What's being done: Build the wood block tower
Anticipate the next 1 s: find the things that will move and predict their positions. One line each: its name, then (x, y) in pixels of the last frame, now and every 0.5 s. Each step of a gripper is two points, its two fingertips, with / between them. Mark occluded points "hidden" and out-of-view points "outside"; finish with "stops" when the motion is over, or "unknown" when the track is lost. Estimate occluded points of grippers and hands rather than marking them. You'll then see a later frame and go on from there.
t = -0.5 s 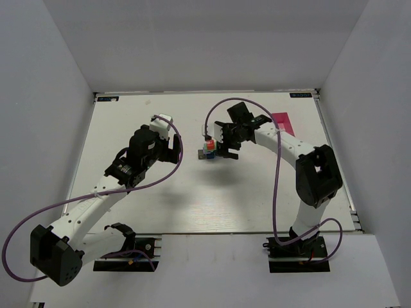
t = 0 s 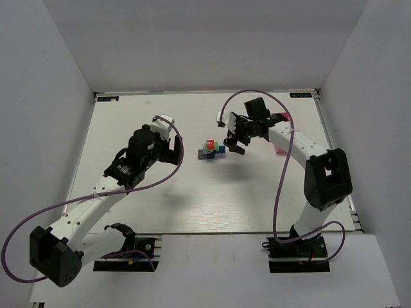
left gripper: (177, 137)/(147, 126) (180, 146)/(150, 126) (178, 150)/(146, 129)
right gripper: (243, 153)/(226, 142) (252, 158)/(240, 141) (262, 174)/(252, 156)

